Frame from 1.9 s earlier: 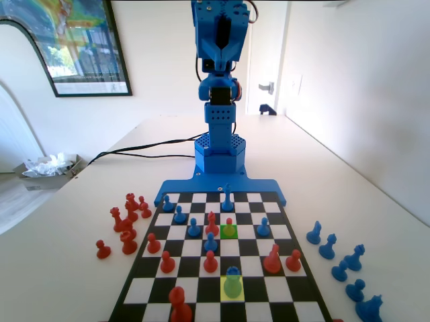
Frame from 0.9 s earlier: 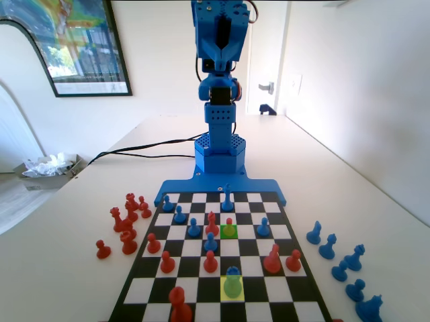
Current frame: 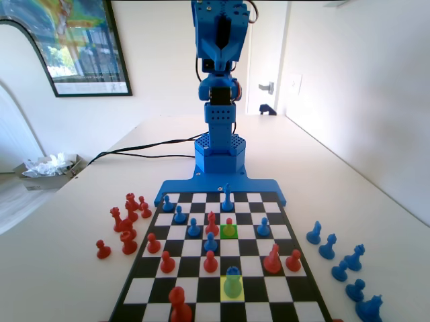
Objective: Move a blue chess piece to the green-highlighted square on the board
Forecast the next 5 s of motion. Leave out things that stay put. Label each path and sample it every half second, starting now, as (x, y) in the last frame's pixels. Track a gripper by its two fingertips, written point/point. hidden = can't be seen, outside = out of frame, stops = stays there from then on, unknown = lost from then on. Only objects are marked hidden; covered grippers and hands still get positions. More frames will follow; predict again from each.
gripper: (214, 87)/(214, 87) (223, 71)/(223, 71) (220, 131)/(220, 131) (227, 201)/(227, 201) (228, 223)/(234, 225) (225, 228)/(232, 231) (222, 233)/(229, 236) (222, 237)/(229, 240) stops

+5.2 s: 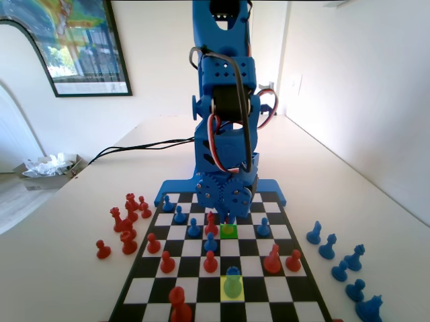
red pawn: (228, 226) (228, 222) (216, 188) (170, 151) (142, 150) (135, 166) (127, 180) (138, 185) (144, 190) (148, 192) (152, 193)
gripper: (222, 238)/(224, 238) (221, 236)/(223, 237) (217, 196)/(219, 196) (144, 155)/(145, 155) (149, 154)/(150, 154) (130, 178)/(130, 178) (119, 188)/(119, 188) (137, 192)/(138, 193) (140, 198)/(141, 199) (143, 201)/(144, 202) (146, 201)/(147, 202)

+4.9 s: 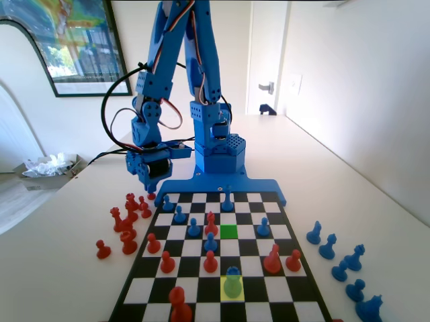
gripper: (146, 200)/(147, 202) (150, 197)/(153, 200) (146, 182)/(149, 184) (161, 185)/(161, 185) (208, 181)/(208, 181) (220, 199)/(220, 199) (222, 258)/(233, 258) (223, 284)/(234, 283) (230, 294)/(242, 293) (231, 296)/(242, 295) (224, 300)/(235, 299)

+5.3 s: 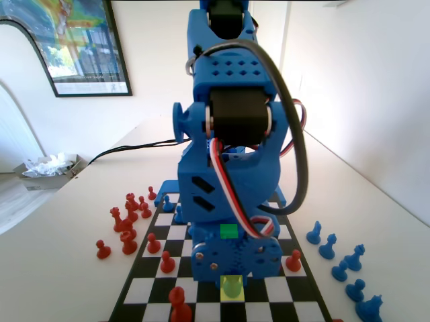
blue rook: (232, 283) (233, 275) (235, 267) (237, 252) (238, 219) (232, 219) (228, 223) stops
gripper: (224, 303)/(235, 302) (229, 303)/(239, 302) (227, 303)/(232, 302) (233, 272)/(238, 271) (232, 237)/(236, 237) (219, 235)/(223, 234) (220, 242)/(224, 242) (225, 243)/(229, 243) (225, 243)/(229, 243) (225, 247)/(232, 246) (223, 240)/(232, 239)

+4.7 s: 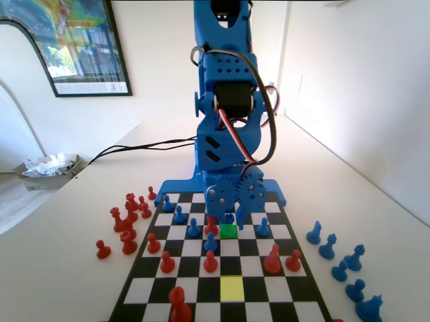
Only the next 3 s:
gripper: (225, 248)/(234, 247) (220, 239)/(229, 238) (219, 214)/(219, 214) (204, 79)/(204, 79) (212, 93)/(212, 93) (215, 82)/(215, 82) (215, 81)/(215, 81)

